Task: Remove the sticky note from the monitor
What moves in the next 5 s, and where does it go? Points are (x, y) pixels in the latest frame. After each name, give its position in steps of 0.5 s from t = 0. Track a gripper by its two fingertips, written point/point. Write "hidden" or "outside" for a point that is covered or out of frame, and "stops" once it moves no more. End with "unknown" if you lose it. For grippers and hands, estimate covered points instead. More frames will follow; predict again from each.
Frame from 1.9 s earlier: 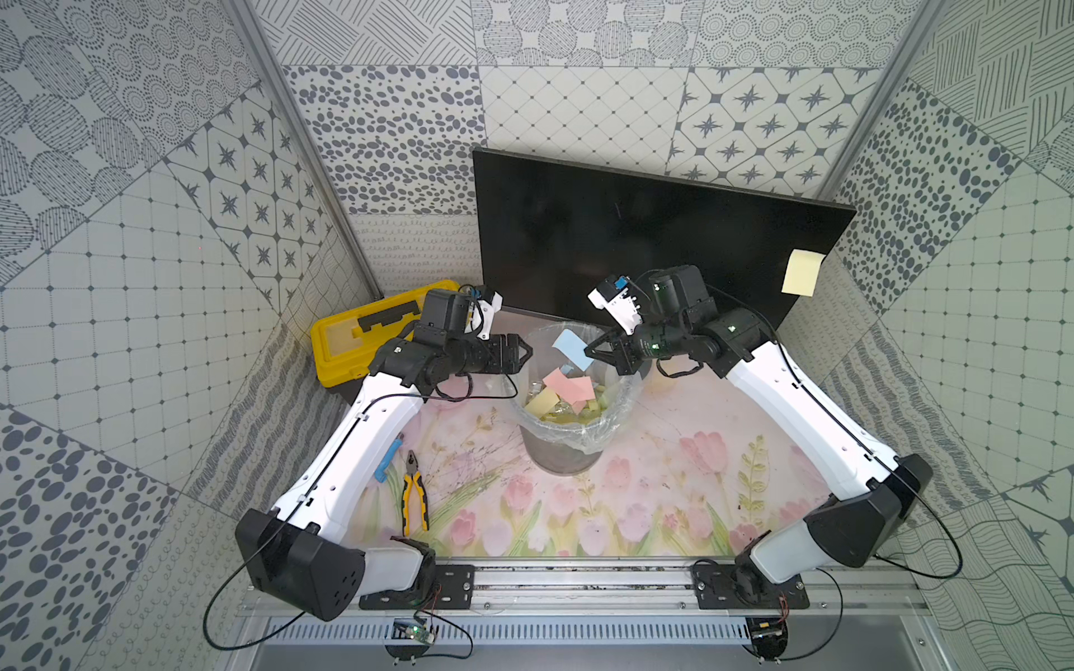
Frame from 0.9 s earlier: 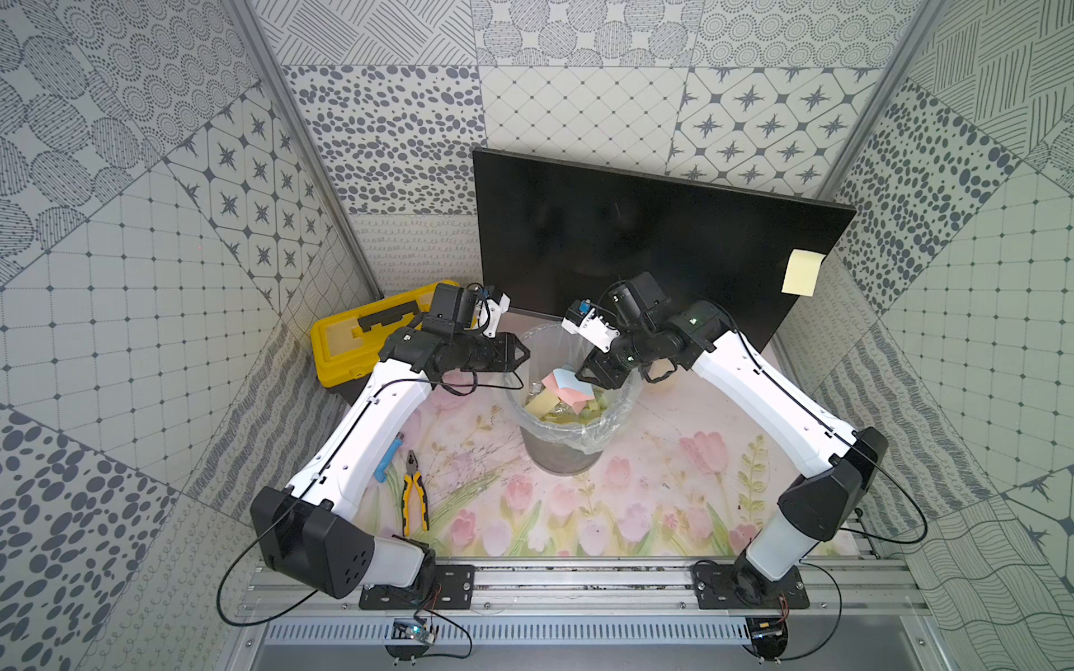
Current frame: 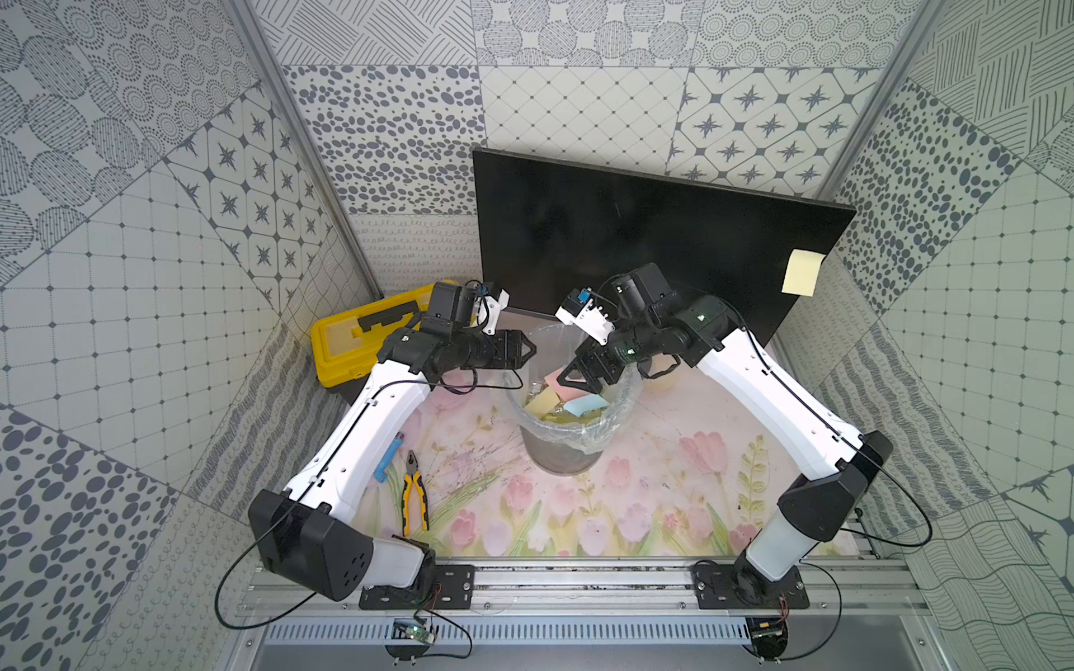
robot's left gripper: (508, 351)/(535, 350) (499, 325)/(537, 327) (522, 276)/(559, 284) (580, 254)/(614, 272) (618, 253)/(650, 277) (622, 259)/(654, 282) stops
robot's right gripper: (559, 382)/(577, 356) (583, 340)/(610, 315) (687, 288)/(733, 276) (788, 272)/(837, 281) (866, 280)/(877, 311) (842, 288)/(837, 315) (802, 284)/(798, 305) (806, 273)/(803, 287) (805, 278)/(805, 280) (807, 280)/(807, 281) (818, 268)/(817, 269)

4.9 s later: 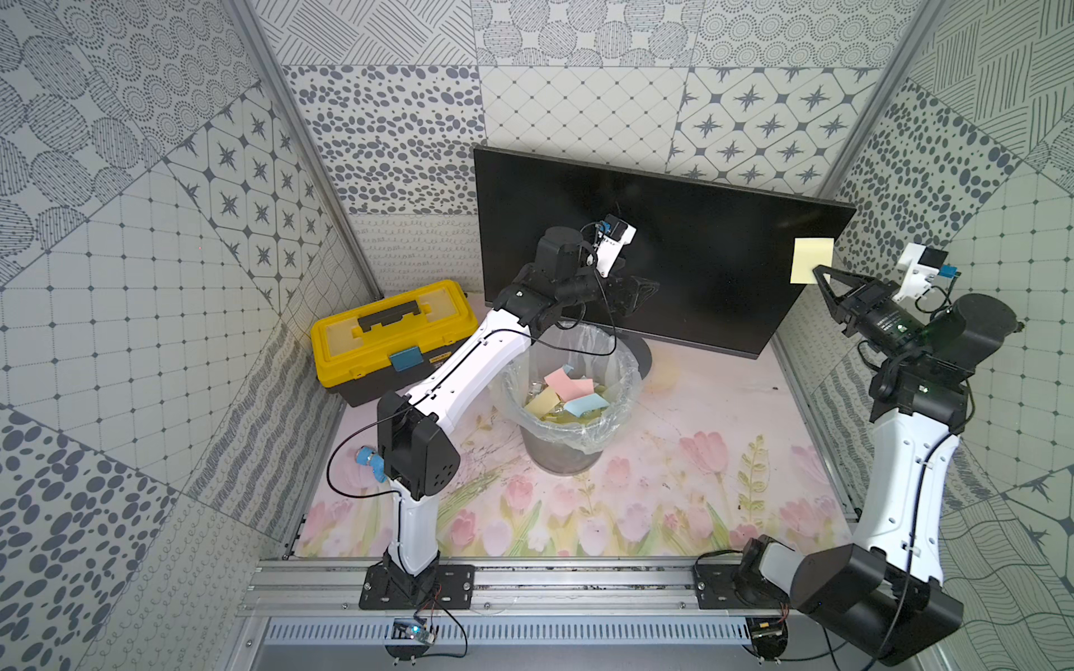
yellow sticky note: (812, 260) (794, 260) (711, 271) (631, 287) (582, 333) (562, 364) (556, 381) (551, 384) (540, 396) stops
robot's left gripper: (625, 262)/(657, 285) (599, 252)/(636, 276) (518, 261)/(559, 271) (464, 295)/(504, 289) (477, 333)/(509, 324) (502, 353)/(524, 346) (506, 356)/(525, 350) (505, 355)/(525, 350) (502, 351)/(524, 345) (492, 349)/(516, 342) (469, 345)/(505, 336)
robot's right gripper: (817, 268)/(817, 269) (799, 267)/(799, 268) (719, 273)/(720, 273) (641, 291)/(642, 290) (588, 337)/(589, 336) (566, 366)/(567, 365) (562, 380)/(567, 372) (561, 373)/(577, 348) (543, 388)/(554, 364) (532, 396)/(541, 373) (557, 356)/(573, 330)

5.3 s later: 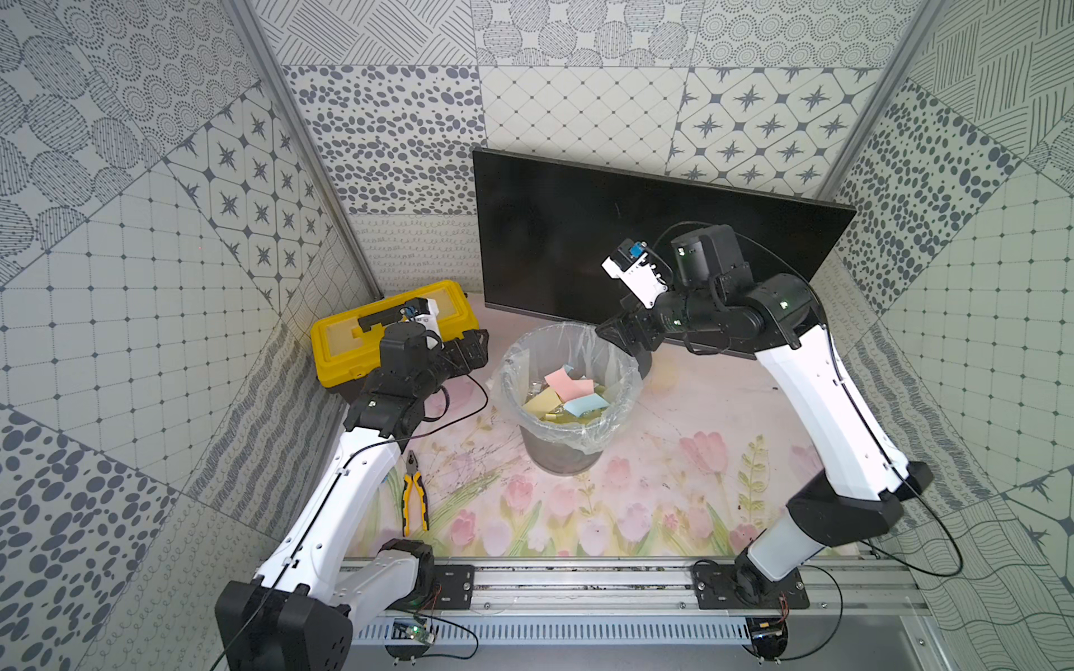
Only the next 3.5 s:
robot's left gripper: (447, 345)/(485, 333) (424, 346)/(465, 331) (416, 357)/(457, 340) (417, 364)/(456, 345) (419, 368)/(459, 350) (425, 387)/(467, 378) (438, 407)/(477, 405) (437, 398)/(476, 396)
robot's right gripper: (598, 332)/(623, 305) (704, 322)/(753, 321) (734, 369)/(780, 386) (722, 379)/(764, 394) (698, 382)/(737, 388) (687, 380)/(725, 381) stops

